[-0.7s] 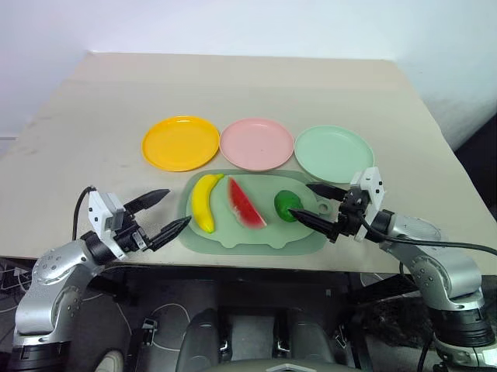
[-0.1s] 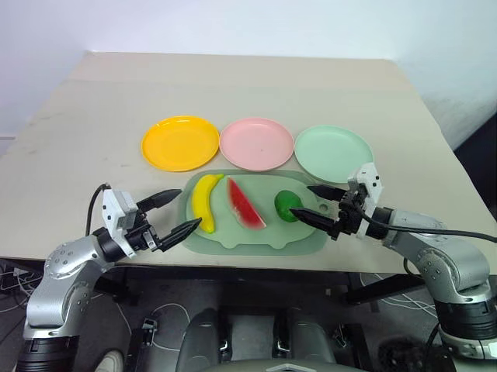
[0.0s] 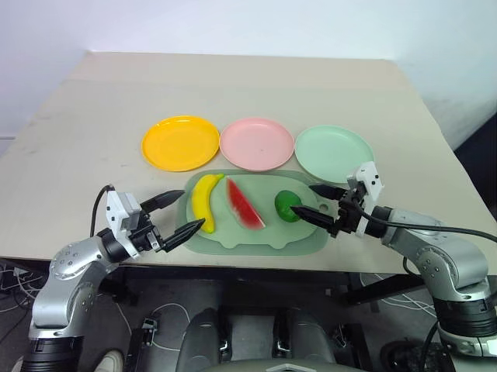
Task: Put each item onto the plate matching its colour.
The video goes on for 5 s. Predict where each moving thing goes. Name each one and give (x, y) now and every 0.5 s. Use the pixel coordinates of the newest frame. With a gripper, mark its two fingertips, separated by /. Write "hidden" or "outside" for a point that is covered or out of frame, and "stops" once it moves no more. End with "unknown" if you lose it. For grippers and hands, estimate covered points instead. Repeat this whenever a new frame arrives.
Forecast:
green lime: (288, 205) (293, 188) (299, 170) (322, 144) (328, 145) (332, 144) (333, 144) (333, 144) (333, 144) (333, 144) hidden
red watermelon slice: (243, 205) (243, 205) (243, 205) (243, 205) (243, 205) (243, 205) (243, 205) (243, 191) (242, 174) (247, 146) (257, 137)
left gripper: (186, 191)/(206, 219) (183, 189)/(204, 217) (180, 186)/(202, 214) (178, 189)/(201, 216) (175, 190)/(198, 217) (181, 183)/(204, 210) (187, 183)/(209, 210) (187, 184)/(210, 211) (186, 186)/(209, 213) (184, 187)/(207, 214) (182, 190)/(205, 216)
right gripper: (308, 186)/(290, 207) (307, 173)/(288, 191) (305, 160)/(285, 176) (326, 133)/(308, 147) (336, 131)/(312, 139) (281, 168)/(257, 177) (253, 195)/(230, 206) (249, 186)/(227, 198) (248, 169)/(228, 181) (252, 142)/(235, 152) (263, 126)/(245, 134)

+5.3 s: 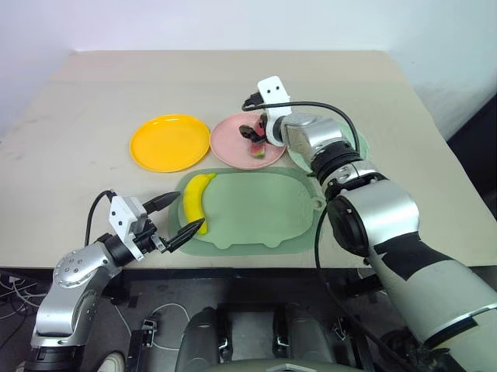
red watermelon slice: (259, 139) (261, 139) (265, 141) (269, 143) stops
yellow banana: (202, 202) (202, 202) (202, 202) (202, 202) (202, 202) (204, 201) (205, 202) (206, 202) (210, 197) (176, 145) (162, 128)
left gripper: (181, 192)/(205, 218) (174, 183)/(200, 206) (179, 188)/(206, 199) (184, 193)/(212, 191) (189, 195)/(212, 190) (193, 186)/(207, 189) (183, 189)/(203, 191) (194, 201)/(226, 198) (198, 199)/(220, 197) (167, 148)/(184, 144) (154, 132)/(169, 128)
right gripper: (265, 119)/(239, 128) (280, 111)/(253, 127) (281, 137)/(258, 158) (282, 162)/(262, 188) (282, 175)/(265, 204) (280, 175)/(264, 205) (276, 172)/(259, 202) (278, 172)/(261, 201) (276, 171)/(259, 200) (270, 167)/(253, 196) (269, 166)/(251, 195)

